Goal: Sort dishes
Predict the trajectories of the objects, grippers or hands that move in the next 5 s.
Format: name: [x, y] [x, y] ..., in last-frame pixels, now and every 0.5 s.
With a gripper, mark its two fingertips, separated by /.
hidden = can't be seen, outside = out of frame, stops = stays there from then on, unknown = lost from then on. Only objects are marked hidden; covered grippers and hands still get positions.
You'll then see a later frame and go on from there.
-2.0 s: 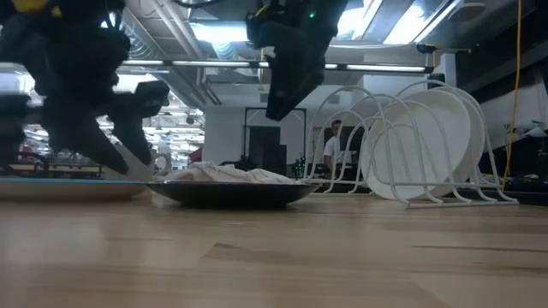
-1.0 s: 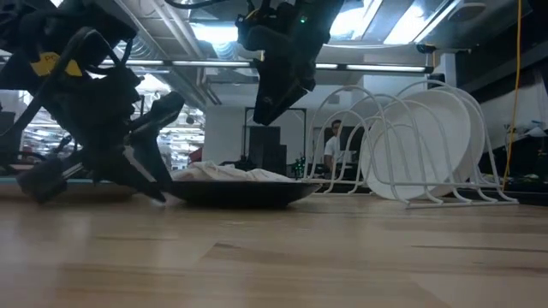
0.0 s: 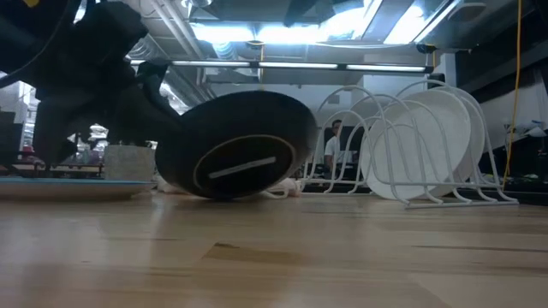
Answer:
red floral plate with black underside: [236, 145] [231, 132] [232, 105] [254, 56] [300, 21] [360, 19] [382, 45] [366, 74] [354, 103] [342, 125] [342, 138]
white wire dish rack: [408, 150] [408, 150] [408, 150] [408, 150] [408, 150] [408, 150] [408, 150] [408, 150] [395, 149] [384, 149] [378, 149]
white plate: [415, 145] [415, 145] [415, 145] [415, 145] [415, 145] [415, 145] [415, 145] [414, 145] [402, 145] [390, 144] [384, 144]
cream plate: [435, 142] [435, 142] [435, 142] [435, 142] [435, 142] [435, 142] [435, 142] [434, 142] [424, 143] [415, 143] [410, 143]
robot's left gripper: [193, 137]/[193, 138] [205, 107]/[205, 107] [215, 70]/[215, 70] outside outside outside outside [349, 22]/[349, 22] [340, 57]/[340, 57] [338, 74]/[338, 74] [340, 86]/[341, 85]
robot's right gripper: [292, 20]/[288, 25] [318, 28]/[311, 28] outside outside outside outside outside outside outside outside outside

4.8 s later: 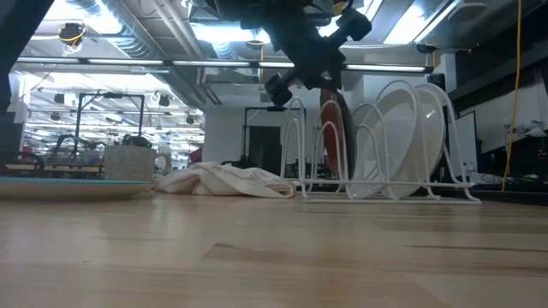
red floral plate with black underside: [337, 134] [348, 144] [348, 143] [348, 143] [346, 144] stops
robot's left gripper: [336, 84]/[337, 83] [343, 90]/[347, 85] [342, 86]/[351, 77] [339, 53]/[348, 44] [298, 23]/[309, 17] [208, 68]/[216, 65] [125, 116]/[131, 118] [112, 159]/[118, 164] [98, 170]/[107, 178] [82, 183]/[90, 196] [83, 192]/[87, 197]
robot's right gripper: outside outside outside outside outside outside outside [470, 61]/[458, 62] [477, 83]/[463, 83] [468, 72]/[455, 74] [459, 70]/[448, 71]

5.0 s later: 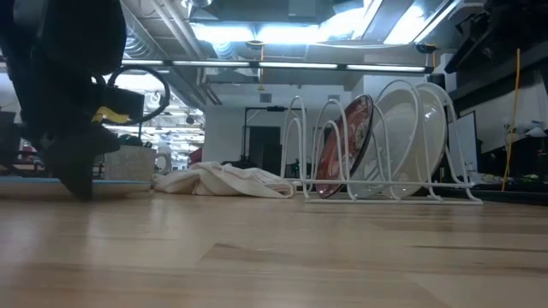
blue patterned plate: [51, 188] [58, 188] [68, 189] [68, 189] [68, 189] [84, 191] [109, 195] [144, 199] [154, 200] [157, 200] [163, 201]
robot's left gripper: [83, 192]/[87, 197] [106, 185]/[106, 186] [135, 175]/[135, 175] [134, 173]/[134, 173] [107, 144]/[107, 144] [112, 196]/[112, 196] [173, 206]/[173, 206] [247, 187]/[247, 187] [164, 135]/[164, 135] [88, 159]/[88, 159] [84, 203]/[84, 203]
robot's right gripper: [459, 70]/[448, 71] [459, 70]/[448, 71] [456, 72]/[446, 72] [439, 92]/[426, 94] [403, 107]/[391, 110] [367, 131]/[364, 141] [341, 163]/[345, 174] [319, 164]/[327, 177] [317, 166]/[325, 180] stops

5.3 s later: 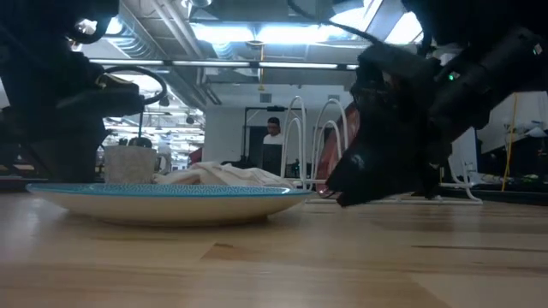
blue patterned plate: [170, 202] [174, 197] [179, 192] [180, 185] [183, 172] [217, 73] [297, 10] [322, 27] [331, 62] [319, 108] [308, 138]
white wire dish rack: [378, 149] [378, 149] [378, 149] [378, 149] [378, 149] [378, 149] [378, 149] [378, 149] [378, 149] [373, 148] [359, 148]
white plate: hidden hidden [384, 144] [384, 144] [384, 144] [384, 144] [384, 144] [384, 144] [384, 144] [380, 144] [370, 144]
cream plate: hidden hidden [410, 143] [410, 143] [410, 143] [410, 143] [410, 143] [410, 143] [410, 143] [407, 143] [397, 143]
white dish towel: [224, 181] [224, 181] [224, 181] [224, 181] [224, 181] [224, 181] [224, 181] [224, 181] [224, 181] [220, 181] [210, 180]
robot's left gripper: [88, 211]/[88, 211] [90, 210]/[90, 210] [101, 206]/[101, 206] [108, 205]/[108, 205] [80, 200]/[80, 200] [20, 201]/[20, 201] [44, 194]/[44, 194] [116, 167]/[116, 167] [159, 156]/[159, 156] [163, 151]/[163, 151] [171, 142]/[171, 142]
robot's right gripper: [328, 186]/[338, 200] [285, 183]/[298, 202] [266, 180]/[281, 199] [266, 176]/[274, 185] [256, 147]/[259, 150] [263, 69]/[264, 71] outside outside [357, 23]/[358, 23] [330, 67]/[332, 67] [311, 96]/[312, 96]

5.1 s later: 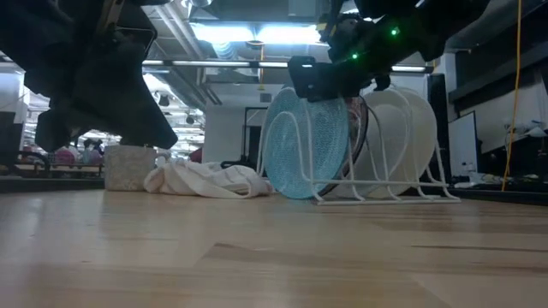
blue patterned plate: [306, 143] [303, 142] [297, 138] [294, 136] stops
robot's left gripper: [171, 142]/[171, 142] [171, 142]/[171, 142] [171, 141]/[171, 141] [171, 141]/[171, 141] [197, 21]/[197, 21] [171, 1]/[171, 1] [135, 33]/[135, 33] [142, 85]/[142, 85] [145, 73]/[145, 73] [140, 54]/[140, 54] [137, 82]/[137, 82]
robot's right gripper: [311, 99]/[312, 99] [302, 104]/[307, 103] [291, 108]/[301, 108] [295, 74]/[303, 76] outside/[318, 1] outside/[394, 1] [413, 66]/[413, 68] [424, 76]/[422, 79] [426, 80]/[423, 81] [427, 88]/[424, 89] [429, 99]/[426, 99]

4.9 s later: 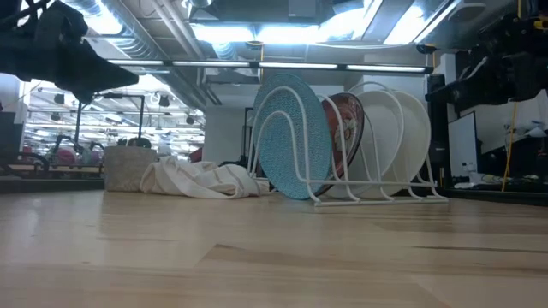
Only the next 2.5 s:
robot's right gripper: [429, 97]/[426, 97] [435, 116]/[431, 114] [442, 132]/[437, 129] stops

